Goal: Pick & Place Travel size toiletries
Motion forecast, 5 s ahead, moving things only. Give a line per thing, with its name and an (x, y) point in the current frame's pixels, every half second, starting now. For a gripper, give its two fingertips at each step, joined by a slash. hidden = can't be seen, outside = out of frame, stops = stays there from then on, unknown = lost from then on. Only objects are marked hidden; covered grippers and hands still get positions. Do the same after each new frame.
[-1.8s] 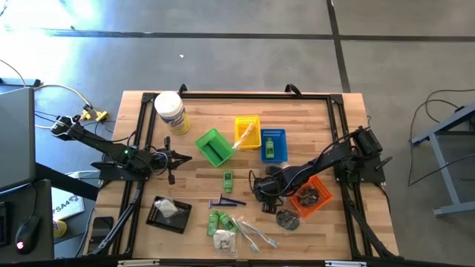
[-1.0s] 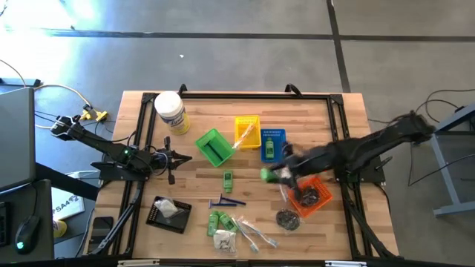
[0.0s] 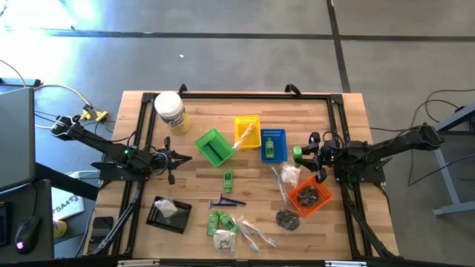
green travel deodorant stick: (298, 155) (299, 154) (287, 136) (283, 139) (279, 142) stops
robot's right gripper: (295, 159)/(294, 152) (296, 155)/(295, 149) (284, 139)/(286, 134) (272, 137)/(275, 133) (266, 141)/(270, 138) (264, 146)/(269, 140) (267, 135)/(269, 129) (300, 136)/(300, 136) (303, 146)/(303, 146) (299, 152)/(299, 152) (299, 157)/(299, 157)

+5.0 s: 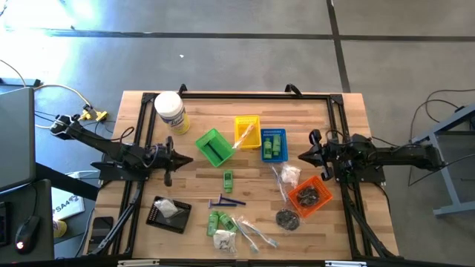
toothbrush in clear wrapper: (258, 232) (258, 232) (258, 232) (258, 232) (258, 232) (258, 231) (248, 216) (232, 192) (215, 168) (196, 150) (194, 151)
robot's left gripper: (194, 161)/(194, 161) (225, 187)/(225, 187) (258, 216)/(254, 225) (265, 224)/(260, 234) (262, 229)/(258, 239) (259, 221)/(256, 230) (258, 225)/(258, 226) (259, 212)/(258, 214) (225, 171)/(224, 172) (194, 152)/(194, 154) (196, 156)/(196, 157)

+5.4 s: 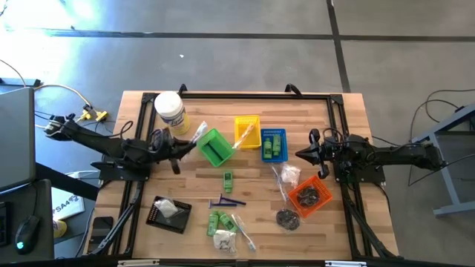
toothbrush in clear wrapper: (194, 141) (215, 122) (233, 123) (239, 131) (240, 134) stops
robot's left gripper: (196, 143)/(196, 144) (214, 124)/(215, 125) (237, 125)/(238, 125) (240, 134)/(241, 135) (242, 135)/(243, 136) (242, 133)/(242, 134) (241, 134)/(247, 137) (245, 134)/(252, 138) (222, 117)/(228, 126) (191, 145)/(191, 145) (195, 163)/(195, 163)

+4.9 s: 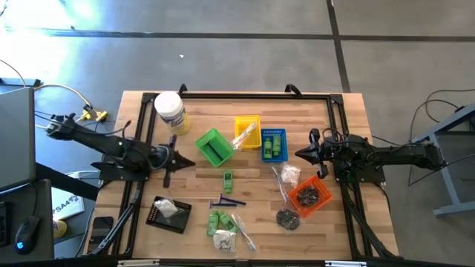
blue disposable razor: (232, 200) (232, 200) (232, 200) (232, 200) (232, 200) (232, 200) (233, 200) (233, 199) (233, 198) (243, 185) (288, 161)
robot's left gripper: (195, 164)/(195, 164) (187, 159)/(187, 159) (187, 157)/(187, 157) (188, 152)/(188, 152) stops
robot's right gripper: (295, 154)/(295, 154) (295, 154)/(295, 154) (293, 156)/(293, 156) (283, 158)/(283, 158) (254, 184)/(254, 184) (240, 207)/(238, 198) (240, 206)/(239, 197) (240, 203)/(240, 203) (239, 198)/(239, 197) (248, 184)/(248, 182) (294, 162)/(294, 160)

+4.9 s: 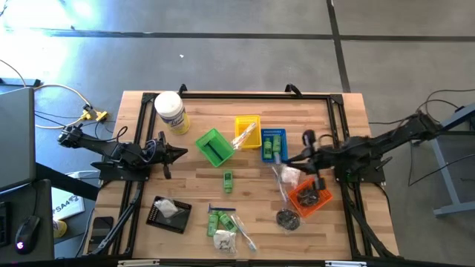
blue disposable razor: (286, 161) (292, 159) (298, 157) (281, 153) (241, 147) (219, 147) stops
robot's right gripper: (288, 164)/(288, 162) (300, 161)/(300, 159) (299, 162)/(299, 161) (281, 156)/(281, 154) (246, 151)/(246, 149) (224, 152)/(224, 151) (223, 146)/(223, 145) (222, 150)/(223, 149) (221, 151)/(222, 149) (215, 156)/(217, 150) (227, 145)/(227, 143)

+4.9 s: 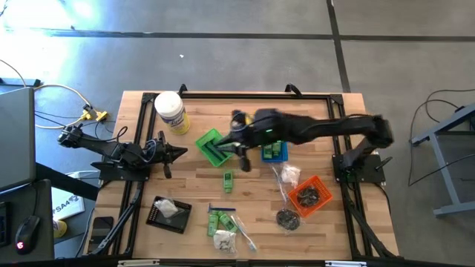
robot's left gripper: (187, 150)/(187, 150) (187, 150)/(187, 150) (187, 150)/(187, 150) (188, 150)/(188, 150) (188, 150)/(188, 150) (187, 152)/(187, 152) (222, 180)/(221, 185) (237, 209)/(235, 219) (232, 225)/(230, 235) stops
robot's right gripper: (219, 147)/(218, 144) (283, 137)/(283, 136) (308, 145)/(308, 145) (300, 157)/(300, 157) (297, 159)/(297, 159) stops

